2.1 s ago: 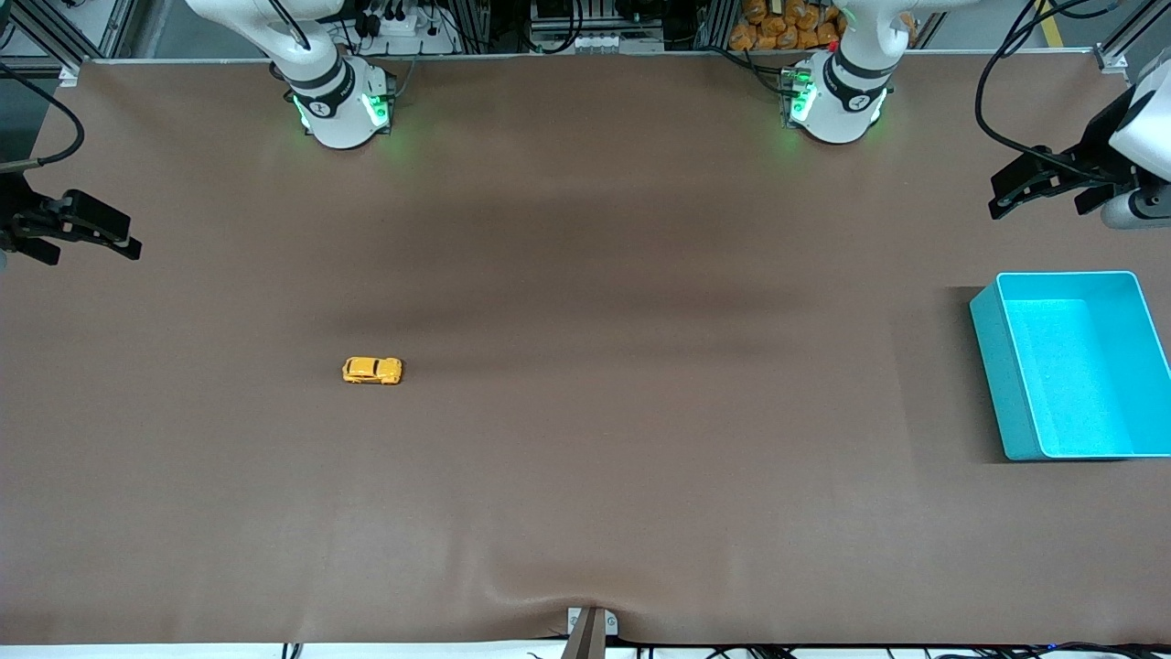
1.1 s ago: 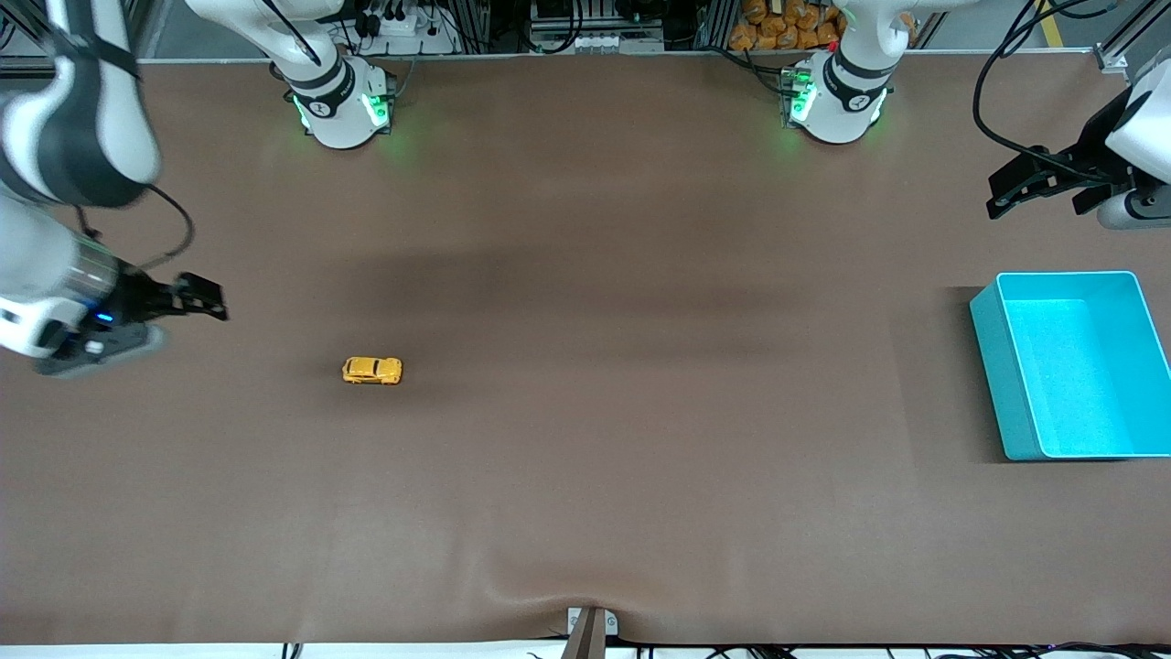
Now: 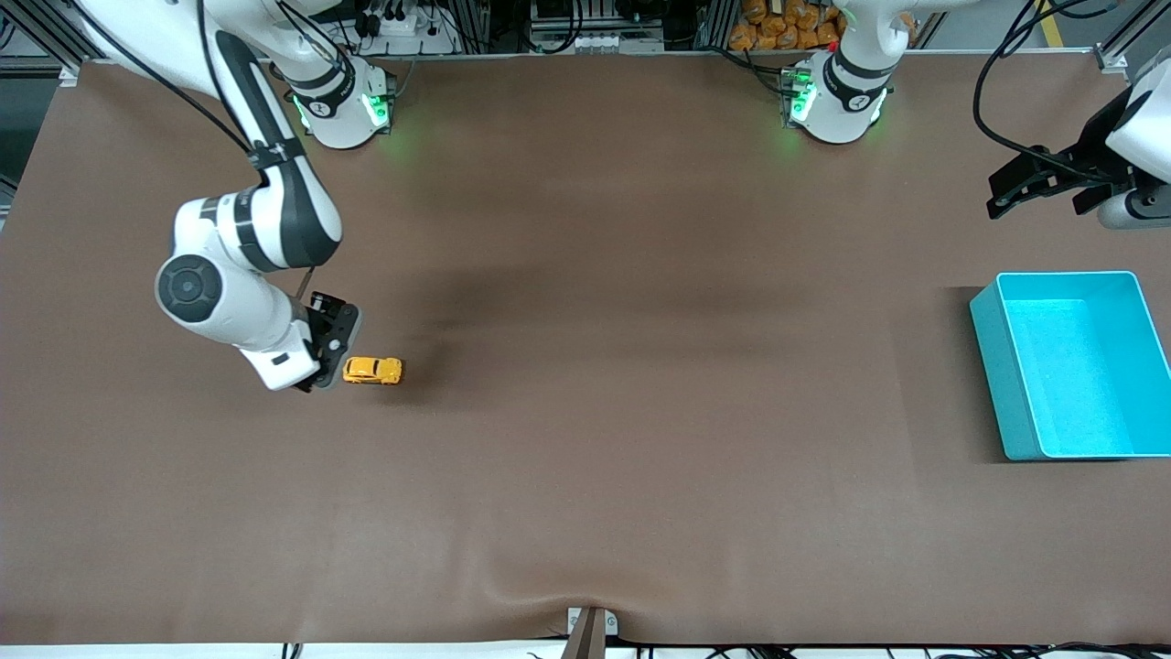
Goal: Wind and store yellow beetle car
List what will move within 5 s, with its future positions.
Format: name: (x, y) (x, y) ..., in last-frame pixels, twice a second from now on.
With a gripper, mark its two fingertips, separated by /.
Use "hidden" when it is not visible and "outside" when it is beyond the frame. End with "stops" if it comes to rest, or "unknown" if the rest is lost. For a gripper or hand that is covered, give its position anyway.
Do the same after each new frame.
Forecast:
yellow beetle toy car: (371, 370) (371, 370) (374, 370) (377, 372) (379, 371) (381, 370) (373, 370) (354, 370) (323, 370) (293, 369) (259, 366)
robot's right gripper: (324, 376)/(343, 326) (344, 398)/(350, 350) (354, 398)/(358, 358) (366, 391)/(370, 353) (373, 380)/(375, 358) (374, 379)/(376, 358) (367, 379)/(369, 358) (346, 380)/(348, 358) (313, 380)/(315, 358) (282, 379)/(285, 357) (247, 376)/(249, 355)

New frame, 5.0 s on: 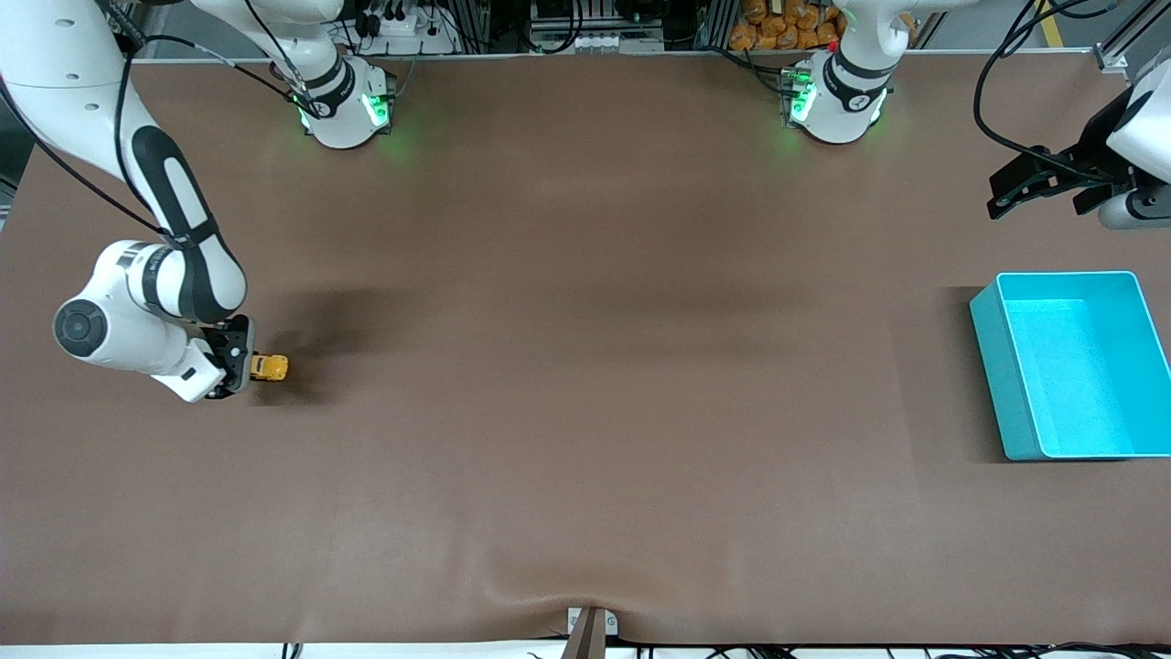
yellow beetle toy car: (260, 366) (244, 364) (226, 359) (338, 367) (605, 377) (894, 369) (910, 365) (926, 361) (940, 357) stops
robot's left gripper: (995, 211)/(1073, 207) (995, 211)/(1073, 207) (995, 211)/(1074, 207) (996, 211)/(1074, 207) (997, 212)/(1075, 207) (999, 212)/(1077, 207) (997, 217)/(1074, 212) (1004, 240)/(1076, 231) (1019, 256)/(1086, 239) (1003, 275)/(1066, 252) (996, 291)/(1054, 262)
robot's right gripper: (248, 377)/(251, 355) (230, 374)/(233, 352) (211, 369)/(215, 345) (145, 371)/(156, 322) (110, 371)/(124, 320) (96, 381)/(115, 324) (83, 391)/(108, 332) (49, 399)/(90, 340) (34, 401)/(94, 349) outside/(57, 343) outside/(20, 330)

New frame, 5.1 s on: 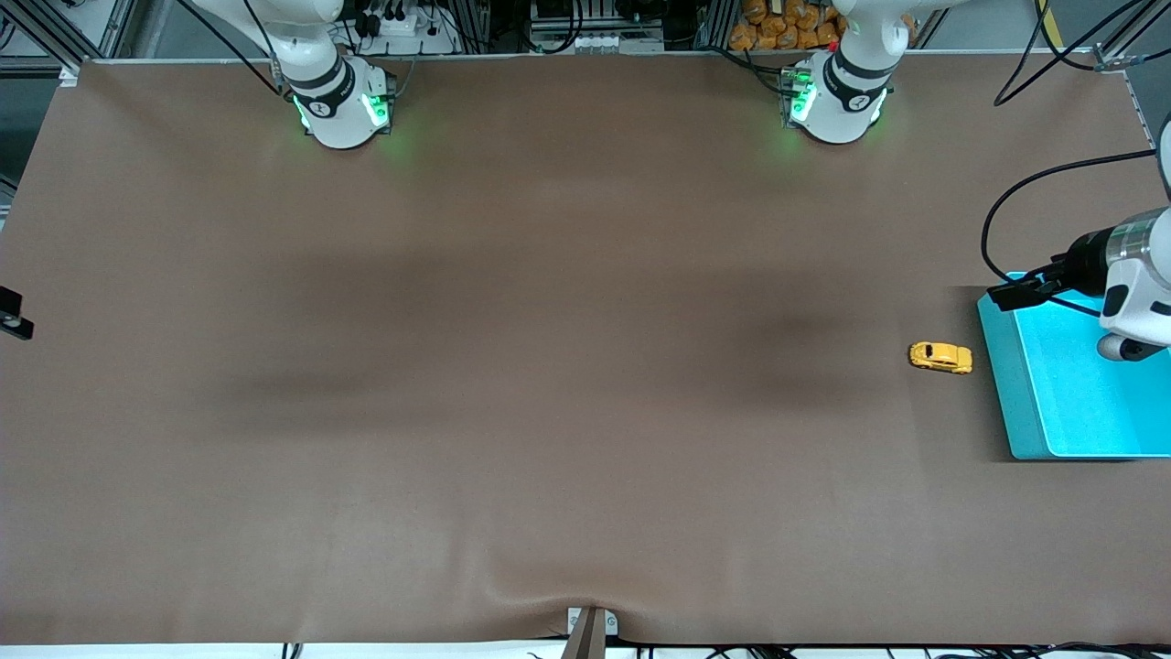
yellow beetle toy car: (940, 357) (940, 357) (940, 357) (940, 357) (940, 357) (940, 357) (940, 357) (938, 360) (939, 361) (965, 366) (1011, 375)
robot's left gripper: (994, 294)/(1051, 264) (993, 307)/(1043, 276) (980, 318)/(1017, 279) (970, 330)/(991, 285) (954, 353)/(963, 307) (957, 368)/(957, 323) (947, 375)/(947, 331) (936, 370)/(936, 348) (927, 376)/(928, 354) (955, 377)/(959, 353) (1000, 386)/(1010, 362)
robot's right gripper: outside/(26, 333) outside/(55, 329) outside/(50, 296) (7, 295)/(92, 289) stops

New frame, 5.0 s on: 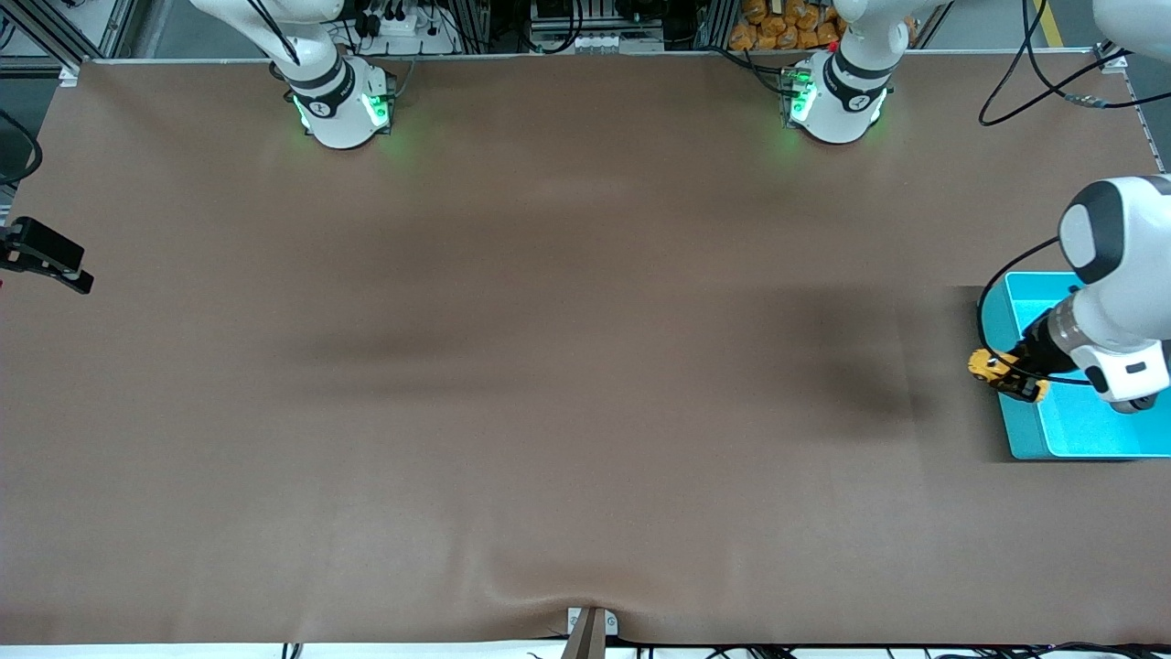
yellow beetle toy car: (1008, 375) (1051, 377) (1090, 367) (1099, 378) (1092, 385) (1086, 384) (1076, 381) (1067, 382) stops
robot's left gripper: (998, 385)/(1007, 361) (1036, 384)/(1054, 364) (1072, 372)/(1096, 355) (1080, 382)/(1105, 371) (1074, 387)/(1099, 382) (1073, 382)/(1099, 379) (1057, 380)/(1083, 378) (1050, 378)/(1082, 379) (1056, 382)/(1111, 384) (1099, 354)/(1165, 356) (1052, 338)/(1117, 338)
robot's right gripper: (0, 290)/(86, 286) (1, 290)/(86, 286) (1, 290)/(86, 286) (1, 290)/(86, 286) (3, 290)/(89, 286) (22, 292)/(105, 286) (36, 295)/(118, 288) (42, 300)/(122, 293) (47, 307)/(126, 300) (41, 313)/(121, 306) (38, 314)/(119, 307)

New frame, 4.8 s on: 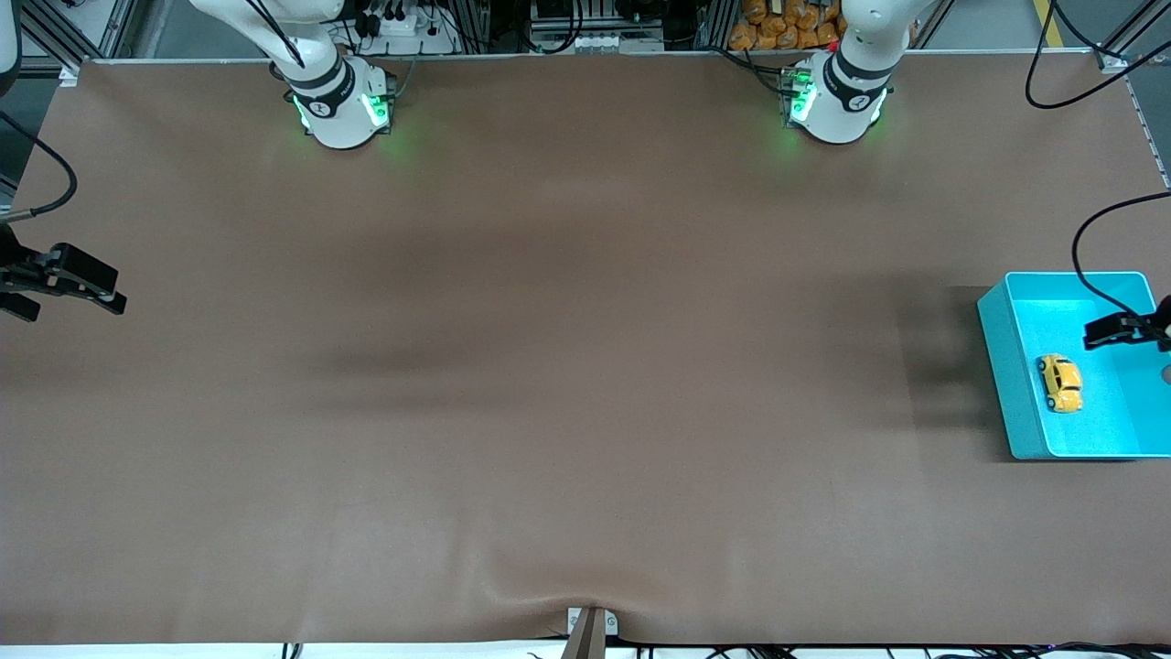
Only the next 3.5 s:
robot's left gripper: (1087, 345)/(1155, 346) (1010, 319)/(1078, 315) (973, 254)/(1048, 250) (980, 236)/(1054, 233) (1001, 214)/(1075, 209) (1005, 210)/(1081, 205) (997, 198)/(1076, 196) (995, 198)/(1074, 196)
robot's right gripper: (39, 313)/(119, 306) (39, 313)/(120, 306) (48, 303)/(126, 296) (64, 285)/(140, 279) (48, 246)/(125, 240) (44, 244)/(121, 238) stops

